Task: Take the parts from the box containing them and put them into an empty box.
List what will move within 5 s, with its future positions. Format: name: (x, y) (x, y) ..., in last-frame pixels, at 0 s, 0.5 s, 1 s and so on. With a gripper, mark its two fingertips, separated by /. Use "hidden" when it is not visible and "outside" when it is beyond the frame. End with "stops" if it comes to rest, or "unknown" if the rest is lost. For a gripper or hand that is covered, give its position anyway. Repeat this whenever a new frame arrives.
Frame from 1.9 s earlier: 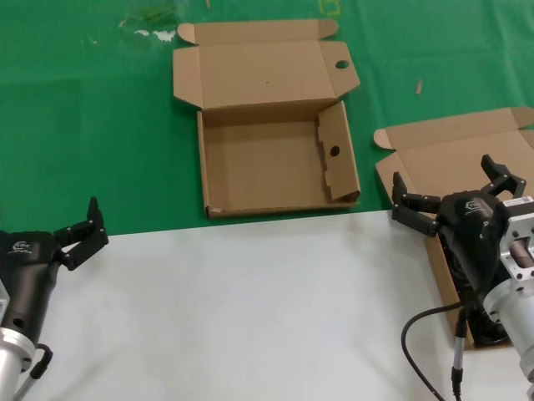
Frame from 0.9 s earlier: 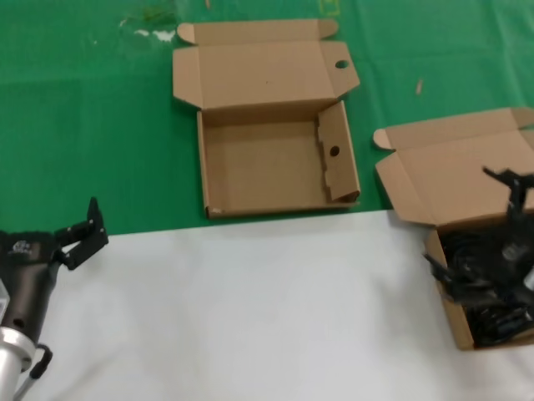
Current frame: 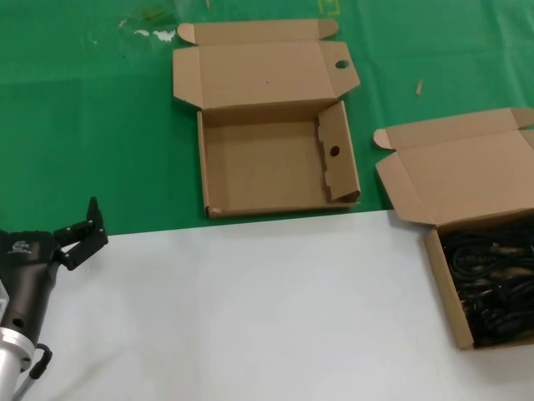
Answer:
bundled black power cable: hidden hidden hidden hidden hidden (350, 151) (274, 134) (273, 136) (268, 147) stops
robot's right gripper: outside outside outside outside outside (365, 159)/(363, 149) (284, 142)/(281, 132) (283, 142)/(280, 132) (285, 146)/(280, 128) (289, 155)/(278, 119) (291, 171)/(277, 106)

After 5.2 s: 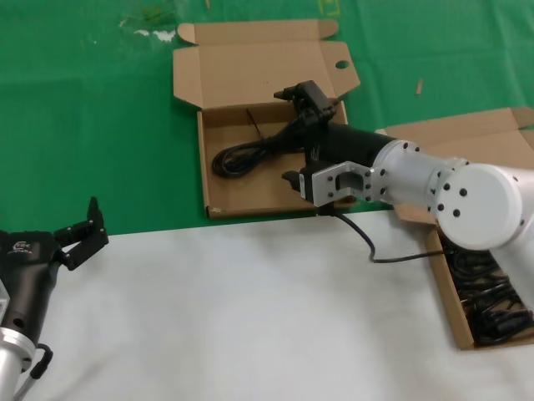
robot's right gripper: (284, 175)/(278, 102) (276, 178)/(299, 97) (289, 172)/(340, 101) (324, 168)/(397, 117) (378, 173)/(463, 148) (395, 176)/(481, 159) stops

